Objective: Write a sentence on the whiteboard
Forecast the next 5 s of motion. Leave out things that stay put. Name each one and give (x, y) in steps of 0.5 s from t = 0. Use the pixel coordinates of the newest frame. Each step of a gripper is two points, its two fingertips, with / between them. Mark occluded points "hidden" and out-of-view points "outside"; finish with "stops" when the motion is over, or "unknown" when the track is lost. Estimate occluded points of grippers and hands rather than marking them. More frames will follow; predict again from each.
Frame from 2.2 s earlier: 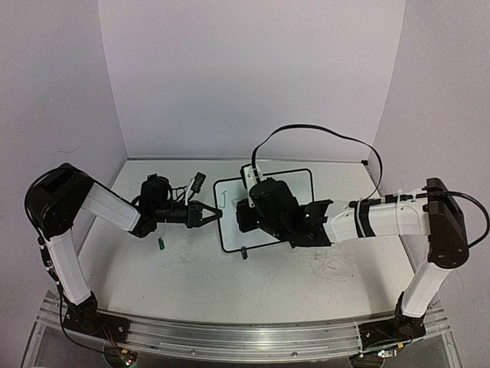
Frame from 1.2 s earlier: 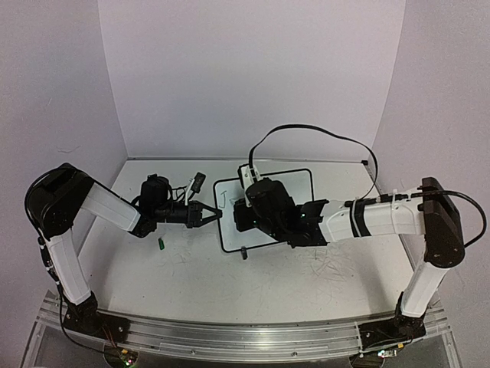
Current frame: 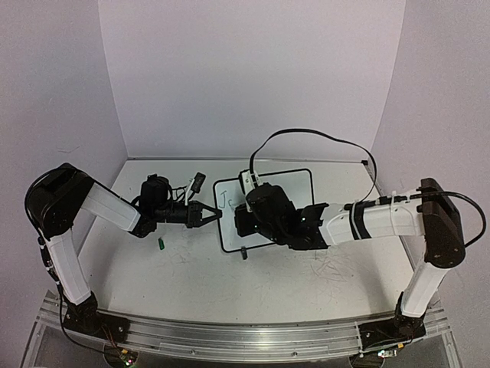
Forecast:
white marker with green tip: (238, 209) (240, 209) (240, 209) (240, 208) (240, 205) (239, 203) (251, 196) (246, 199) (244, 200) stops
right gripper: (236, 211)/(239, 207) (238, 211)/(241, 207) (238, 210)/(241, 206) (238, 209)/(241, 205) (238, 207)/(241, 203) (237, 205)/(240, 201) (249, 198)/(252, 194) (243, 200)/(246, 196) (242, 202)/(245, 198) stops

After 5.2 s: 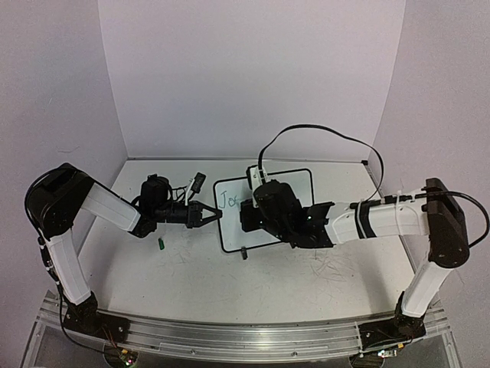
white marker with green tip: (243, 205) (245, 207) (246, 206) (247, 204) (247, 201) (247, 201) (248, 208) (248, 214) (243, 216) (242, 213) (262, 199)
right gripper: (241, 206)/(244, 202) (243, 208)/(246, 204) (244, 207)/(247, 203) (244, 205)/(247, 201) (244, 203)/(247, 199) (245, 203)/(248, 199) (245, 209)/(249, 206) (245, 215)/(248, 211) (241, 218)/(244, 214) (240, 215)/(243, 211) (260, 200)/(262, 197)

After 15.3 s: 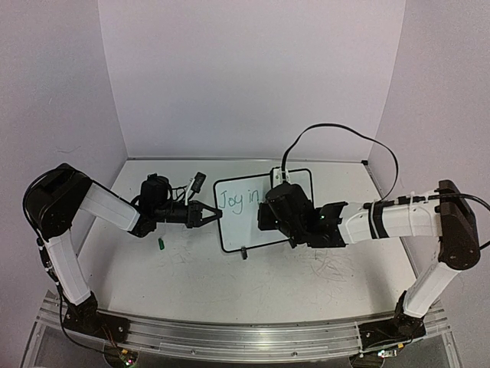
white marker with green tip: (263, 204) (274, 202) (280, 205) (265, 211) (249, 217) (239, 225) (238, 230) (236, 231) stops
right gripper: (260, 205)/(263, 202) (272, 203)/(274, 199) (278, 206)/(280, 202) (263, 212)/(265, 209) (247, 219)/(249, 215) (237, 226)/(239, 223) (236, 231)/(239, 228) (234, 233)/(237, 229) (232, 234)/(235, 230) stops

